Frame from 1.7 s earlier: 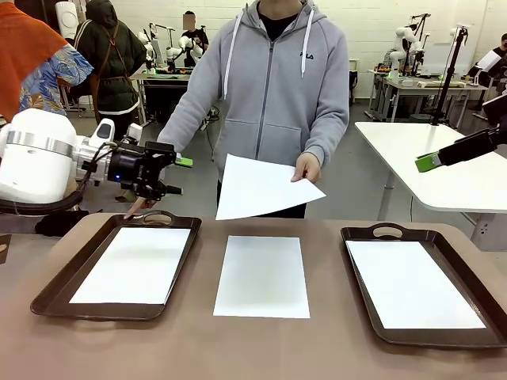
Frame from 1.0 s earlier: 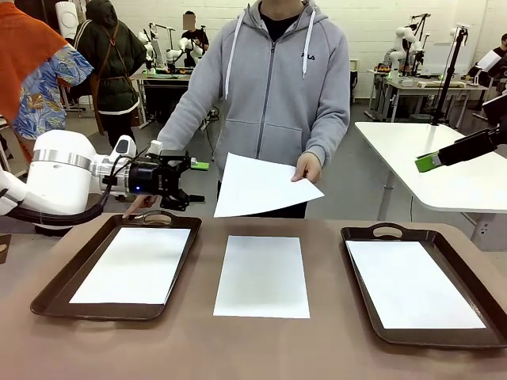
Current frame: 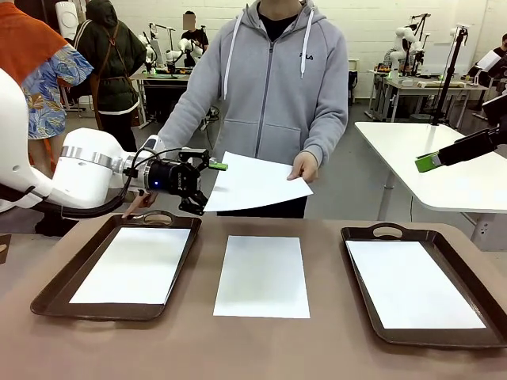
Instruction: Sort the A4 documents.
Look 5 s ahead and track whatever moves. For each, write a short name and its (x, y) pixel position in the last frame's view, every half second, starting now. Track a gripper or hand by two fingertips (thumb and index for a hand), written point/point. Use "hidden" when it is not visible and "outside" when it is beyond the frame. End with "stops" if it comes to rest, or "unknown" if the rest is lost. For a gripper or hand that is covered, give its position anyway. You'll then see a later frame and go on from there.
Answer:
white A4 sheet: (253, 182) (253, 183) (253, 183) (253, 184) (253, 185) (256, 185) (258, 196) (249, 205) (244, 206) (237, 213) (203, 224)
hand on the right: (288, 179)/(298, 180) (288, 179)/(298, 181) (288, 180)/(298, 181) (288, 181)/(298, 182) (288, 181)/(298, 182) (290, 180)/(299, 182) (295, 180)/(302, 186) (305, 190)/(308, 196) (307, 212)/(312, 214) stops
robot's left gripper: (229, 170)/(226, 205) (233, 168)/(230, 202) (233, 169)/(230, 202) (236, 176)/(234, 195) (237, 181)/(236, 186) (237, 182)/(237, 182) (237, 181)/(237, 181) (237, 182)/(237, 182) (237, 182)/(237, 182) (233, 188)/(233, 188) (191, 198)/(191, 198)

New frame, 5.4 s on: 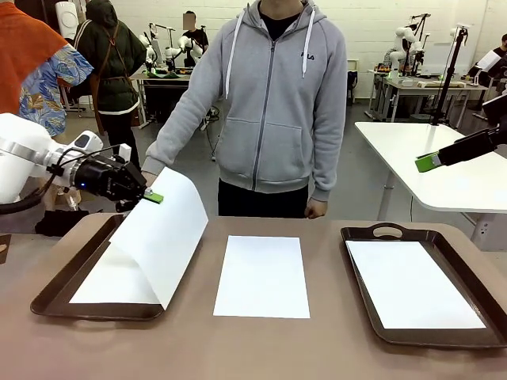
white A4 sheet: (167, 232) (156, 238) (149, 244) (145, 249) (136, 255) (137, 257) stops
hand on the left: (143, 203)/(124, 216) (141, 201)/(123, 215) (140, 199)/(122, 214) (139, 199)/(120, 213) (138, 199)/(120, 213) (138, 199)/(120, 213) (138, 199)/(120, 212) (175, 202)/(164, 208) (212, 206)/(208, 206) (213, 209)/(208, 211) (214, 210)/(209, 213)
robot's left gripper: (163, 202)/(163, 203) (147, 210)/(147, 210) (137, 220)/(136, 220) (130, 228)/(130, 228) (122, 232)/(121, 233) (121, 238)/(121, 238) (122, 244)/(118, 247) (125, 241)/(109, 250) (120, 233)/(98, 242) (127, 224)/(102, 237) (125, 226)/(99, 238)

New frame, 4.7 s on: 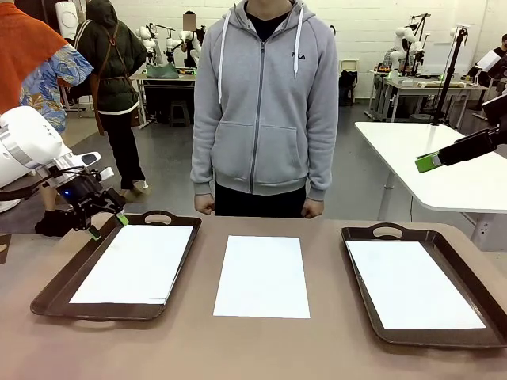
hand on the left: (213, 210)/(208, 213) (215, 211)/(209, 214) (215, 211)/(210, 214) (216, 211)/(210, 214) (216, 211)/(211, 215) (216, 211)/(211, 215) (216, 211)/(211, 215) (216, 211)/(211, 215) (223, 192)/(216, 196) (235, 221)/(220, 228) (242, 235)/(225, 241)
hand on the right: (303, 214)/(307, 217) (302, 214)/(307, 217) (302, 214)/(307, 217) (303, 214)/(307, 217) (304, 215)/(308, 218) (304, 215)/(309, 218) (304, 215)/(309, 218) (304, 215)/(308, 218) (296, 203)/(300, 208) (291, 216)/(300, 232) (285, 217)/(295, 240)
robot's left gripper: (125, 226)/(100, 238) (124, 226)/(99, 238) (130, 215)/(104, 223) (124, 168)/(100, 170) (108, 155)/(97, 151) (109, 160)/(103, 154) stops

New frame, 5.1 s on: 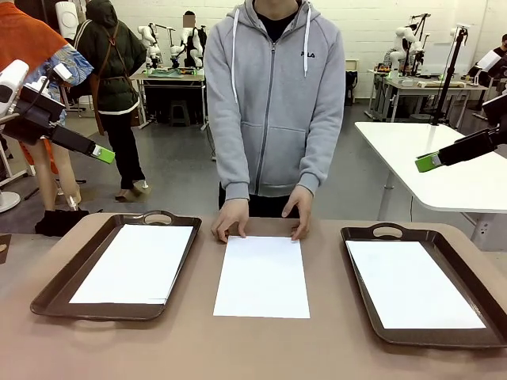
white A4 sheet: (262, 275) (273, 269) (282, 232) (276, 185) (273, 181) (270, 177) (265, 177) (253, 180) (246, 183) (244, 183) (244, 187)
hand on the left: (243, 236)/(226, 241) (243, 230)/(231, 236) (242, 202)/(238, 206) (246, 173)/(237, 175) (243, 171)/(234, 173) (240, 169)/(232, 172) (236, 169)/(229, 172) (231, 170)/(224, 173) (231, 170)/(224, 173) (231, 170)/(224, 173) (227, 171)/(220, 174)
hand on the right: (284, 216)/(293, 239) (287, 212)/(298, 234) (295, 196)/(302, 212) (298, 176)/(307, 178) (296, 171)/(305, 173) (294, 166)/(303, 169) (297, 160)/(302, 171) (346, 187)/(355, 198) (401, 215)/(421, 234) stops

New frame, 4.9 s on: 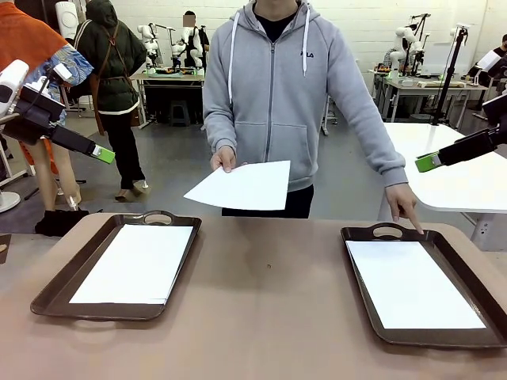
robot's right gripper: (436, 161)/(419, 166) (436, 161)/(419, 166) (437, 160)/(419, 166) (419, 154)/(402, 147) (376, 189)/(361, 167) (341, 210)/(330, 181) (311, 209)/(304, 177) (292, 202)/(287, 168) (278, 203)/(275, 169) (269, 200)/(267, 173) (267, 186)/(267, 177)

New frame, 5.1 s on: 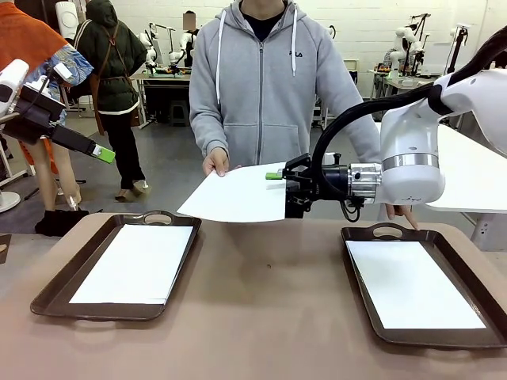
white A4 sheet: (240, 193) (240, 193) (240, 195) (240, 197) (243, 202) (256, 207) (269, 218) (327, 232) (374, 241) (387, 242) (394, 246)
hand on the left: (222, 175)/(215, 177) (221, 174)/(214, 177) (218, 174)/(212, 178) (217, 174)/(210, 179) (217, 177)/(211, 184) (219, 192)/(214, 197) (212, 211)/(206, 214) stops
hand on the right: (398, 214)/(417, 230) (398, 214)/(417, 230) (399, 215)/(418, 231) (399, 215)/(418, 231) (399, 215)/(419, 231) (400, 215)/(420, 233) (400, 216)/(419, 234) (402, 215)/(421, 233) (402, 215)/(421, 231) (403, 212)/(423, 224) (402, 206)/(424, 214)
robot's right gripper: (268, 184)/(268, 178) (270, 182)/(270, 181) (269, 183)/(269, 183) (269, 183)/(269, 183) (269, 183)/(269, 183) (269, 183)/(269, 183) (277, 192)/(277, 191) (335, 202)/(335, 201) (386, 207)/(386, 206) (389, 212)/(389, 212) (397, 213)/(397, 212)

